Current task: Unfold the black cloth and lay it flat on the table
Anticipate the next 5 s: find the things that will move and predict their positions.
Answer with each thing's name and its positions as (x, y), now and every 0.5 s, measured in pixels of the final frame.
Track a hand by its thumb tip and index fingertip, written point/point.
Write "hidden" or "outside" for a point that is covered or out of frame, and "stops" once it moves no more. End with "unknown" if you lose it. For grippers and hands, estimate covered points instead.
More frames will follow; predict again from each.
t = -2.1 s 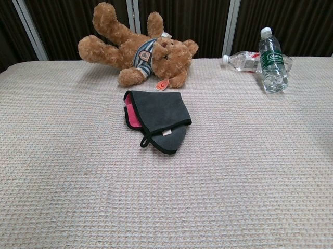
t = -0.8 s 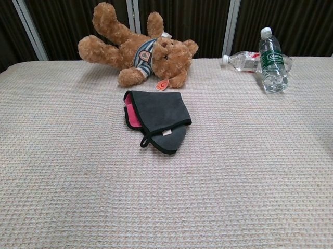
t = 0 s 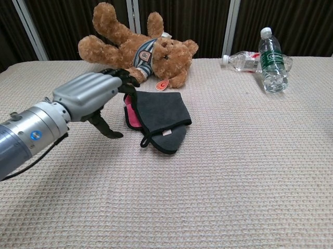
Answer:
black and pink cloth: (158, 117) (158, 117) (158, 117) (158, 117) (158, 117) (158, 117) (158, 116) (159, 103) (204, 66) (228, 47) (211, 35)
left robot hand: (122, 135)/(134, 107) (145, 155)/(160, 127) (144, 150)/(156, 124) (143, 153)/(154, 130) (145, 145)/(152, 129) (144, 135)/(146, 130) (139, 128)/(143, 124) (165, 50)/(169, 45) outside outside outside

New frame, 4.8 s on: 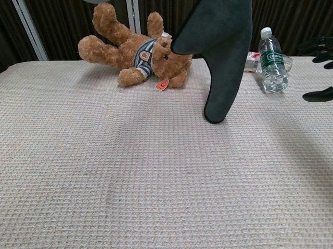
black and pink cloth: (221, 36) (196, 32) (224, 56) (249, 75) (248, 71) (241, 67) (235, 66) (232, 65) (232, 65) (227, 61) (217, 50)
right robot hand: (304, 96)/(298, 47) (309, 98)/(302, 49) (308, 102)/(301, 55) (296, 111)/(290, 67) (285, 111)/(284, 68) (254, 117)/(257, 78) (242, 104)/(246, 82) (241, 98)/(246, 89) (251, 100)/(256, 94) (264, 70)/(268, 64) (274, 14)/(278, 10)

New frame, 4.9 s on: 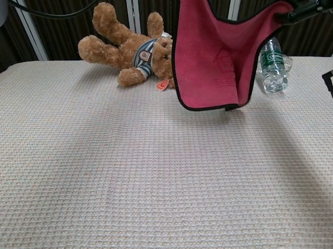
black and pink cloth: (220, 50) (206, 48) (211, 46) (221, 60) (219, 101) (216, 124) (216, 136) (217, 144) (218, 153) (219, 156) (220, 157)
left robot hand: outside outside outside (151, 8)/(153, 4) (127, 85)/(130, 81) (114, 121)/(118, 116) (114, 150)/(118, 145) (121, 169)/(124, 165) (122, 187)/(131, 167) (76, 144)/(90, 111) outside
right robot hand: (275, 17)/(279, 12) (270, 1)/(273, 0) outside (284, 38)/(286, 31) (293, 103)/(290, 96) (298, 146)/(292, 139) (298, 173)/(293, 165) (296, 187)/(291, 177) (296, 198)/(278, 152) (319, 176)/(302, 113) outside

